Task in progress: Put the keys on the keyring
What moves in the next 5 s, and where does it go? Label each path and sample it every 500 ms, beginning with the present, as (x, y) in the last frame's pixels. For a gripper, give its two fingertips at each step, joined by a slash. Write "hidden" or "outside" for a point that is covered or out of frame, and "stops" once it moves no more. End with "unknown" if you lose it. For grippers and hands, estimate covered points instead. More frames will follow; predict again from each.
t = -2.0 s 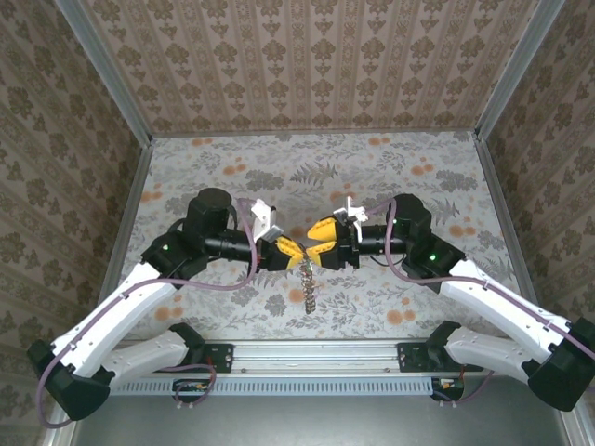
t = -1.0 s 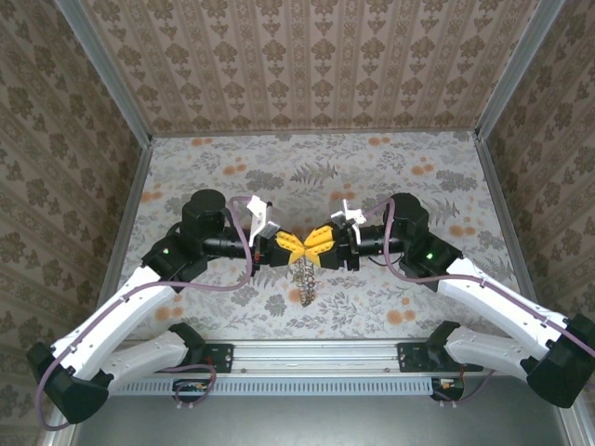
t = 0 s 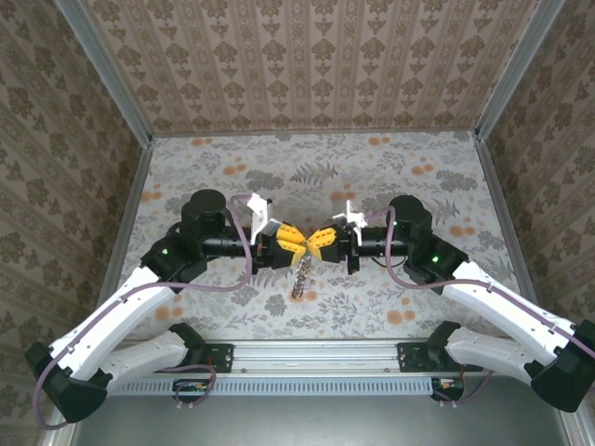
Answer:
large metal keyring with tagged keys: (303, 270) (303, 270) (304, 270) (304, 270) (302, 269) (301, 266) (303, 264) (304, 267) (303, 267) (304, 267) (308, 254)
robot's right gripper: (308, 245)/(308, 244) (312, 247)/(312, 246) (309, 252)/(309, 251) (306, 252)/(306, 251) (306, 251)/(306, 247) (304, 253)/(306, 246) (307, 245)/(307, 243) (318, 245)/(321, 233) (307, 243)/(309, 233) (306, 243)/(307, 242) (312, 236)/(313, 235)

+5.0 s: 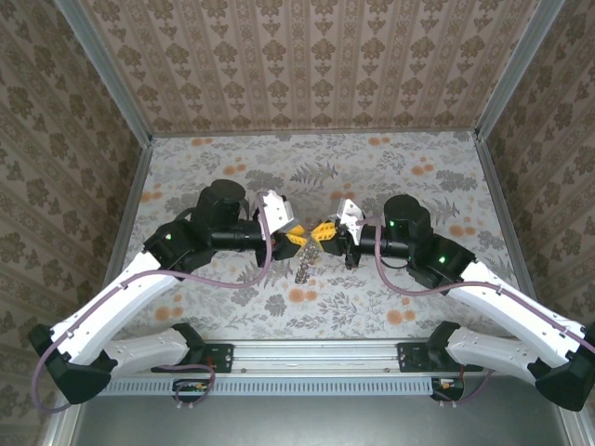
large metal keyring with tagged keys: (308, 254) (307, 267) (306, 265) (310, 269) (308, 267) stops
robot's left gripper: (303, 233)/(306, 243) (300, 237)/(303, 247) (302, 242)/(303, 252) (304, 247)/(305, 248) (299, 240)/(299, 240) (300, 238)/(300, 238) (298, 231)/(298, 232) (300, 241)/(300, 241) (300, 242)/(300, 242) (301, 240)/(301, 240) (307, 232)/(311, 245)
robot's right gripper: (312, 236)/(313, 235) (310, 243)/(311, 242) (307, 248)/(308, 247) (308, 250)/(309, 248) (309, 253)/(310, 246) (308, 243)/(308, 242) (314, 247)/(317, 239) (311, 240)/(314, 230) (307, 245)/(308, 237) (307, 241)/(307, 240) (313, 238)/(313, 237)

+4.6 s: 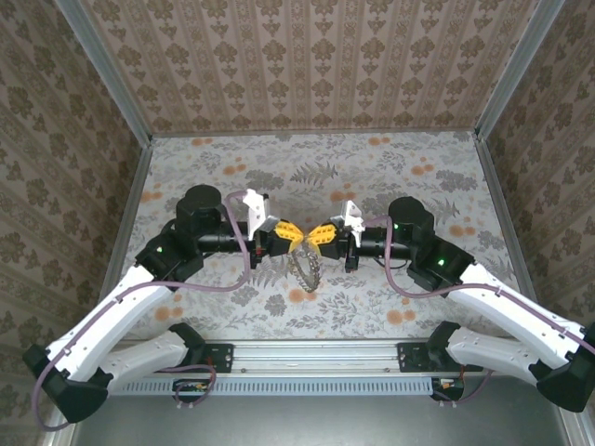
large metal keyring with tagged keys: (305, 265) (307, 264) (308, 263) (307, 263) (305, 263) (303, 263) (305, 260) (309, 251) (305, 266) stops
robot's right gripper: (308, 240)/(308, 239) (314, 239)/(314, 238) (311, 244)/(311, 243) (309, 247)/(310, 247) (307, 249)/(309, 242) (307, 245)/(309, 241) (309, 239)/(310, 239) (324, 240)/(329, 229) (307, 245)/(311, 231) (302, 245)/(304, 236) (304, 241)/(305, 239)

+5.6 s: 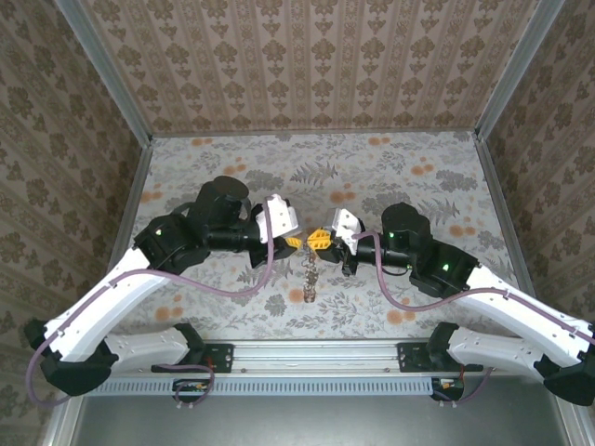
large metal keyring with tagged keys: (310, 270) (306, 268) (307, 268) (308, 269) (308, 270) (312, 267) (313, 263) (310, 253) (308, 245) (304, 246) (303, 250)
robot's left gripper: (297, 234)/(300, 243) (288, 234)/(292, 249) (297, 232)/(301, 250) (303, 241)/(304, 258) (306, 248)/(307, 261) (308, 256)/(308, 256) (304, 252)/(304, 253) (299, 242)/(300, 242) (299, 232)/(299, 233) (298, 226)/(298, 226) (292, 216)/(292, 216)
robot's right gripper: (308, 243)/(309, 241) (308, 242)/(309, 241) (309, 248)/(309, 247) (308, 251)/(308, 249) (308, 251)/(308, 250) (308, 251)/(309, 249) (311, 249)/(311, 247) (313, 241)/(313, 239) (315, 230)/(316, 228) (316, 225)/(317, 224) (312, 227)/(312, 226)

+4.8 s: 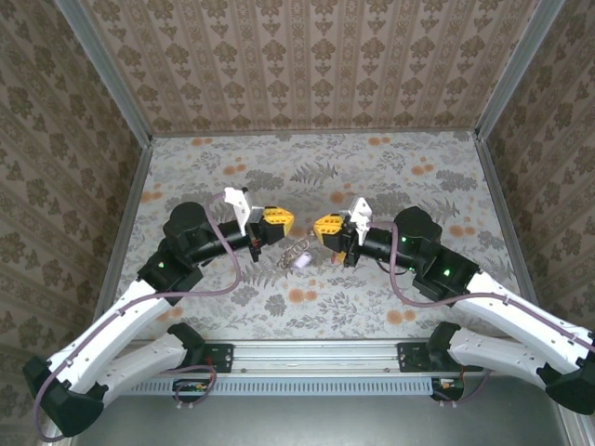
large metal keyring with tagged keys: (301, 248) (306, 252) (301, 267) (301, 270) (300, 272) (299, 280) (299, 277) (299, 275) (302, 272) (309, 268) (307, 269)
robot's left gripper: (293, 218)/(293, 218) (287, 219)/(287, 220) (284, 228)/(289, 241) (284, 231)/(288, 245) (294, 241)/(296, 255) (301, 251)/(301, 258) (301, 255)/(301, 255) (296, 253)/(296, 253) (294, 249)/(295, 251) (300, 257)/(300, 258) (290, 247)/(292, 260)
robot's right gripper: (315, 226)/(316, 224) (311, 229)/(311, 227) (304, 235)/(304, 233) (301, 246)/(301, 245) (301, 249)/(301, 247) (302, 248)/(302, 246) (304, 246)/(304, 244) (309, 243)/(309, 242) stops

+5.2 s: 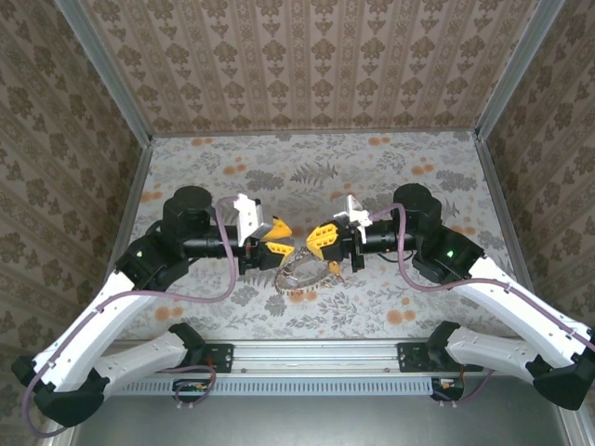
large metal keyring with tagged keys: (304, 271) (309, 271) (308, 269) (311, 276) (302, 272) (307, 276) (313, 279) (319, 276) (311, 272) (301, 267) (300, 266)
robot's left gripper: (291, 234)/(293, 250) (297, 233)/(299, 252) (298, 248)/(299, 262) (303, 262)/(304, 274) (294, 261)/(296, 273) (298, 242)/(301, 254) (305, 249)/(306, 262) (308, 256)/(308, 256) (300, 252)/(300, 252) (298, 246)/(298, 247) (294, 243)/(294, 243)
robot's right gripper: (308, 244)/(308, 242) (308, 249)/(308, 247) (309, 248)/(309, 246) (309, 245)/(309, 243) (309, 244)/(309, 242) (309, 246)/(309, 244) (309, 247)/(309, 245) (309, 247)/(309, 245) (311, 240)/(311, 238) (309, 232)/(309, 230) (308, 231)/(308, 230)

